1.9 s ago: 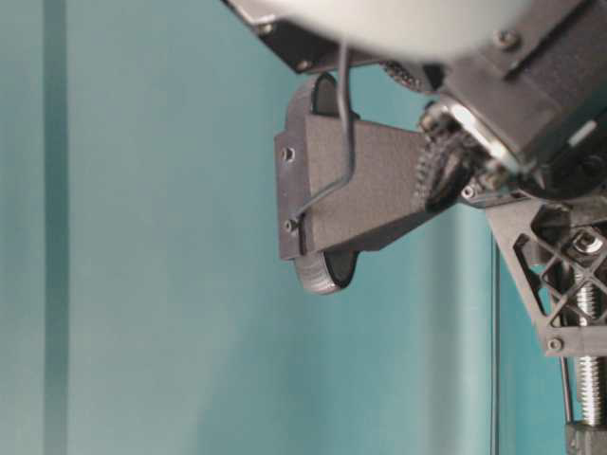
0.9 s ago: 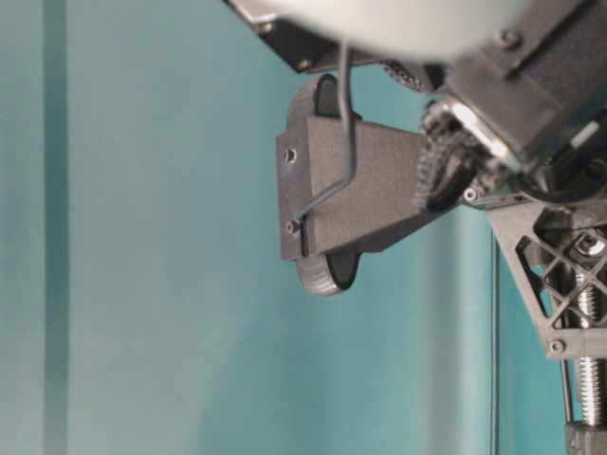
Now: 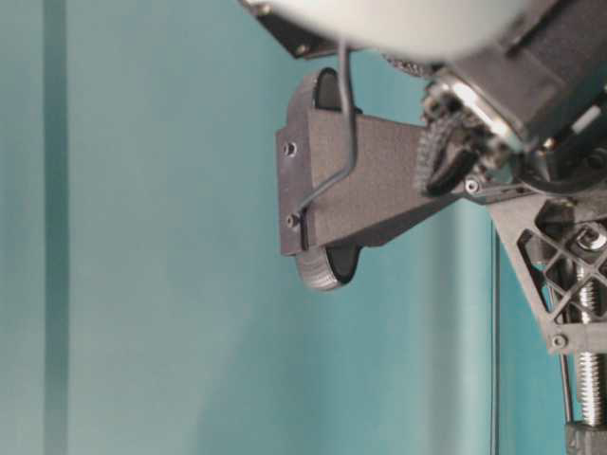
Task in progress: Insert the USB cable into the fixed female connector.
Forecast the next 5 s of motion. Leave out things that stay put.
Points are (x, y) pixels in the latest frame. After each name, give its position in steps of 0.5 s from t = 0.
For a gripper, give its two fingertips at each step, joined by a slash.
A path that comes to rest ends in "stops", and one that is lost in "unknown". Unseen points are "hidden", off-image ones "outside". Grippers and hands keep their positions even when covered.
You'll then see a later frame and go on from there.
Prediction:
right gripper: (602, 202)/(602, 187) (602, 222)/(602, 174) (599, 231)/(599, 168) (602, 179)/(602, 120) outside outside outside outside outside outside outside

